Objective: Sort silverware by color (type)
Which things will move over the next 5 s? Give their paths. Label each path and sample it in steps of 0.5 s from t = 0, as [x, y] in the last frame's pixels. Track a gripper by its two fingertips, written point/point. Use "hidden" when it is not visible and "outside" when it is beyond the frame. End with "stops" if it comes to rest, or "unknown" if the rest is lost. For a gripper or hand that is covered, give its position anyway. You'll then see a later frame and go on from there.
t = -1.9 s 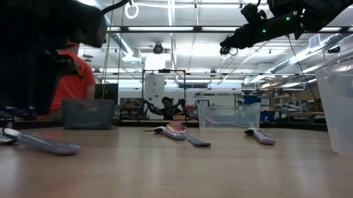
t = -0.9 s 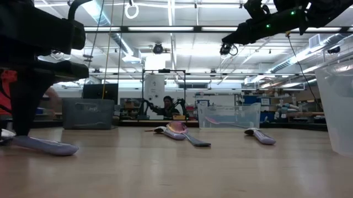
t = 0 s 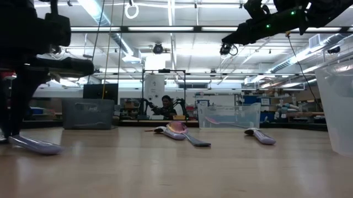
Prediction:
lavender-handled spoon: [28, 143] [30, 140] [30, 140] [29, 142] [28, 143] [28, 144] [28, 144] [26, 144] [19, 142] [11, 138] [15, 139]
robot's left gripper: [12, 137]/[8, 138] [28, 133]/[25, 133] [30, 132]/[21, 133] [24, 137]/[4, 140] [27, 125]/[9, 126] [15, 125]/outside [20, 134]/[0, 136] [17, 145]/outside [6, 147]/[0, 148] [26, 144]/[17, 145] [46, 122]/[17, 125]

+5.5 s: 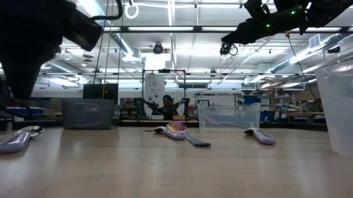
lavender-handled spoon: [19, 140] [19, 140] [15, 141] [18, 139] [28, 137] [38, 135] [56, 117] [88, 85] [97, 85] [91, 108] [89, 121]
robot's left gripper: [23, 99]/[21, 99] [7, 127]/[28, 127] [6, 133]/[26, 135] [16, 140]/[33, 143] [38, 139]/[44, 141] [54, 138]/[57, 139] [73, 121]/[76, 121] [101, 82]/[103, 81] [102, 85]/[104, 85] [94, 107]/[96, 107] [94, 107]/[100, 107]

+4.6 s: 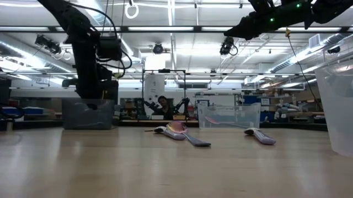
lavender-handled spoon: [90, 113] [88, 123] stops
robot's left gripper: [94, 109]/[96, 109] [97, 103]/[103, 104] [126, 81]/[131, 81] [98, 69]/[102, 59] [12, 92]/[26, 83] outside outside outside outside outside outside
robot's right gripper: [225, 33]/[226, 32] [225, 33]/[226, 32] [225, 33]/[226, 32] [225, 33]/[226, 33] [225, 27]/[227, 27] [222, 16]/[224, 16] [222, 13]/[223, 13] [222, 13]/[223, 13] [222, 10]/[223, 11] stops

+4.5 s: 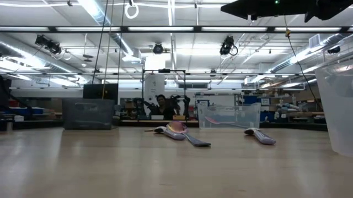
gold spoon: hidden hidden [12, 117] [23, 115] [49, 93] [153, 68] [189, 32] [197, 19] [208, 4] [212, 3] [260, 4]
robot's left gripper: outside outside outside [7, 124]/[10, 124] [64, 99]/[66, 99] [161, 66]/[163, 65] [198, 23]/[199, 21] [205, 3]/[206, 2] outside outside outside
robot's right gripper: [222, 8]/[223, 9] [222, 8]/[223, 9] [222, 9]/[223, 10] [222, 11]/[223, 11] [231, 20]/[232, 20] [229, 10]/[229, 12] [236, 15]/[234, 19] [222, 7]/[219, 18] outside/[206, 6] outside outside

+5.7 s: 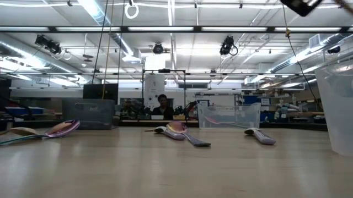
gold spoon: [345, 6] [346, 31] hidden [347, 117] [349, 126] [350, 135] stops
robot's left gripper: outside outside outside outside outside outside [178, 40]/[184, 34] [175, 90]/[182, 88] [164, 124]/[172, 123] stops
robot's right gripper: outside outside outside outside outside outside [313, 43]/[304, 47] [307, 58]/[298, 60] [305, 55]/[296, 57] stops

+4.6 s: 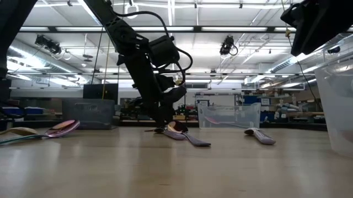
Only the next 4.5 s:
gold spoon: [164, 129] [164, 129] [164, 129] [164, 129] [162, 129] [166, 120] [182, 101] [198, 82] hidden hidden
clear plastic bin: [229, 116] [229, 116] [229, 116] [229, 116] [229, 116] [230, 116] [235, 116] [239, 116] stops
iridescent spoon: [225, 123] [225, 123] [225, 123] [225, 123] [225, 123] [226, 123] [229, 123] [232, 123] stops
robot's left gripper: [164, 125]/[172, 124] [165, 124]/[172, 124] [167, 124]/[170, 124] [167, 125]/[171, 124] [167, 128]/[172, 128] [169, 131]/[172, 131] [170, 129]/[170, 129] [183, 91]/[183, 91] [210, 48]/[210, 48] [219, 2]/[220, 2]
robot's right gripper: [303, 53]/[294, 55] [303, 53]/[294, 55] [303, 52]/[294, 55] [302, 52]/[293, 54] [300, 49]/[291, 52] [300, 49]/[291, 52] [301, 50]/[292, 53] [266, 40]/[264, 41] [251, 7]/[253, 10] outside

